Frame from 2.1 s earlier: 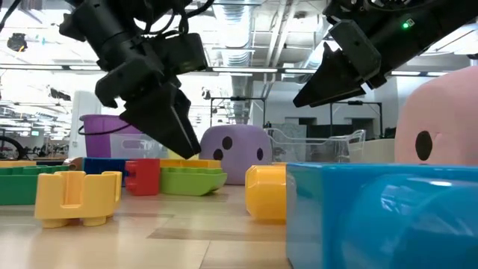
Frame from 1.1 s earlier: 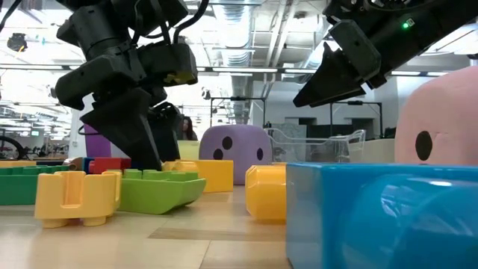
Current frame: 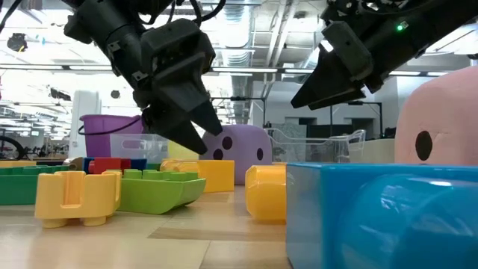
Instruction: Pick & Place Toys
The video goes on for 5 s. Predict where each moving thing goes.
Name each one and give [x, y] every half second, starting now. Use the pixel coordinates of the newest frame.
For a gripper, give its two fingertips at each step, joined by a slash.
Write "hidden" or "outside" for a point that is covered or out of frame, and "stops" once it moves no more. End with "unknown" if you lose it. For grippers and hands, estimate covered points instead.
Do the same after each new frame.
large yellow block: [198, 176] [213, 174] [220, 173] [223, 174] [229, 178] [215, 178] [195, 178] [184, 178] stops
robot's left gripper: [205, 150]/[219, 133] [206, 168]/[224, 158] [209, 178]/[226, 175] [208, 180]/[220, 179] [212, 179]/[217, 179] [219, 161]/[219, 161] [227, 70]/[216, 70] [238, 77]/[198, 102] [226, 89]/[198, 110] [175, 39]/[170, 27] [151, 15]/outside
robot's right gripper: [293, 105]/[309, 108] [293, 105]/[309, 108] [294, 106]/[310, 108] [294, 106]/[310, 109] [294, 106]/[310, 109] [294, 107]/[311, 109] [295, 108]/[311, 109] [297, 110]/[311, 108] [293, 78]/[273, 80] [253, 126]/[222, 110] [210, 164]/[167, 143]

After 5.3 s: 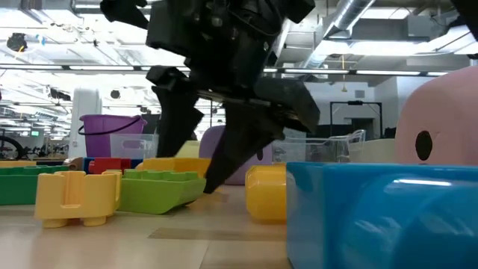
large yellow block: [178, 177] [181, 178] [183, 178] [182, 156] [178, 100] [205, 40] [238, 67] [274, 69] [305, 65] [347, 77] hidden
robot's left gripper: [152, 30]/[148, 10] [159, 55]/[155, 42] [159, 58]/[155, 45] [159, 58]/[156, 46] [154, 49]/[149, 39] outside outside outside outside outside [161, 2]/outside
robot's right gripper: [206, 186]/[164, 163] [208, 188]/[175, 171] [219, 190]/[187, 178] [201, 181]/[177, 171] [202, 108]/[186, 111] [222, 49]/[212, 63] [255, 76]/[244, 93] [288, 69]/[279, 87] [302, 73]/[304, 80] [348, 85]/[366, 83] [385, 98]/[404, 94]

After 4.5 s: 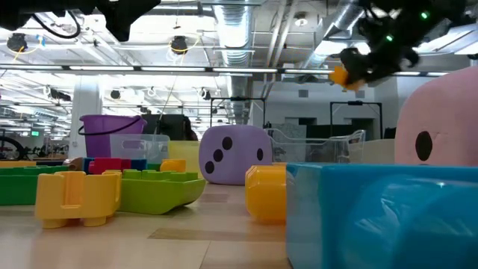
robot's left gripper: outside [161, 2]/outside outside outside outside [148, 64]/[149, 53] [149, 118]/[142, 119] [151, 148]/[149, 152] [153, 158]/[150, 165] [156, 169]/[152, 176] [156, 168]/[154, 172]
robot's right gripper: [348, 85]/[366, 83] [385, 98]/[404, 94] [338, 73]/[352, 75] [319, 73]/[330, 75] [299, 71]/[307, 71] [292, 76]/[295, 75] [291, 81]/[295, 79] [291, 80]/[295, 79] [287, 75]/[292, 75] stops

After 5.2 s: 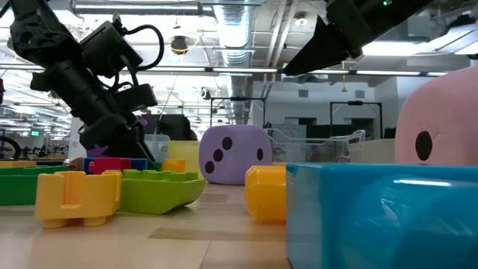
small dark green block: [154, 169] [164, 140] [172, 55] [178, 35] [186, 33] [202, 45] [231, 51] hidden hidden hidden hidden
robot's left gripper: [157, 167]/[156, 170] [169, 141]/[169, 140] [178, 47]/[179, 38] [180, 44]/[181, 35] [188, 35]/[190, 26] [205, 45]/[209, 39] [224, 63]/[229, 60] [167, 80]/[175, 80] [166, 84]/[180, 85] [164, 114]/[148, 114] [150, 134]/[122, 146]
robot's right gripper: [286, 73]/[291, 73] [284, 71]/[290, 72] [275, 56]/[283, 61] [254, 28]/[265, 35] [274, 45]/[289, 42] [288, 63]/[302, 57] [288, 60]/[301, 56] [290, 62]/[302, 58] [285, 64]/[298, 61] [277, 61]/[289, 58] [272, 64]/[284, 62]

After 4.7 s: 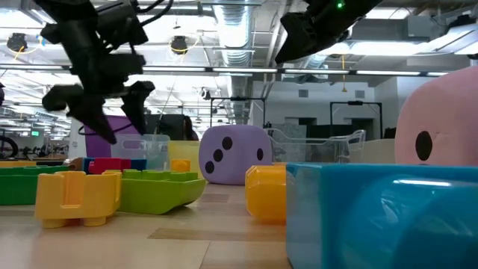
flat light blue block: hidden hidden hidden hidden hidden hidden hidden [165, 93] [159, 129] [153, 161] [153, 161]
robot's left gripper: [144, 133]/[118, 142] [148, 150]/[117, 161] [153, 159]/[123, 166] [146, 168]/[115, 172] [131, 170]/[103, 171] [125, 170]/[109, 171] [140, 148]/[129, 149] [174, 77]/[172, 80] [173, 95]/[172, 102] [171, 88]/[165, 94] [120, 115]/[91, 111]
robot's right gripper: [277, 62]/[288, 59] [269, 64]/[279, 64] [269, 65]/[279, 65] [267, 64]/[277, 65] [267, 64]/[277, 65] [266, 64]/[276, 65] [266, 64]/[276, 65] [266, 64]/[275, 65] [265, 64]/[275, 66] [266, 63]/[275, 64] [266, 55]/[275, 58]

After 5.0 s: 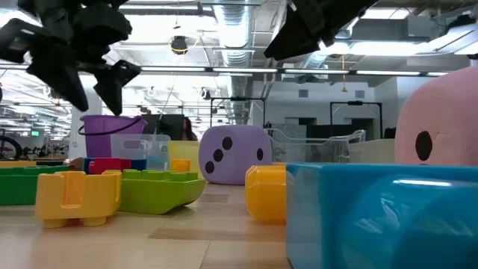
small brown toy: [75, 167] [75, 167] [75, 167] [86, 161] [96, 155] [115, 140] [156, 102] [153, 136] [158, 163] stops
robot's left gripper: [120, 115]/[91, 111] [101, 144]/[66, 144] [97, 158]/[61, 160] [94, 162]/[64, 163] [93, 182]/[67, 185] [131, 142]/[120, 147] [162, 96]/[165, 99] [154, 100]/[162, 104] [169, 108]/[165, 107] [139, 105]/[110, 93] [95, 139]/[51, 125]
robot's right gripper: [266, 55]/[275, 58] [266, 53]/[275, 57] [266, 53]/[275, 57] [266, 53]/[275, 57] [266, 53]/[275, 57] [265, 52]/[275, 56] [258, 43]/[269, 48] [258, 46]/[269, 50] [262, 48]/[272, 52] [265, 53]/[275, 56] [265, 52]/[275, 56]

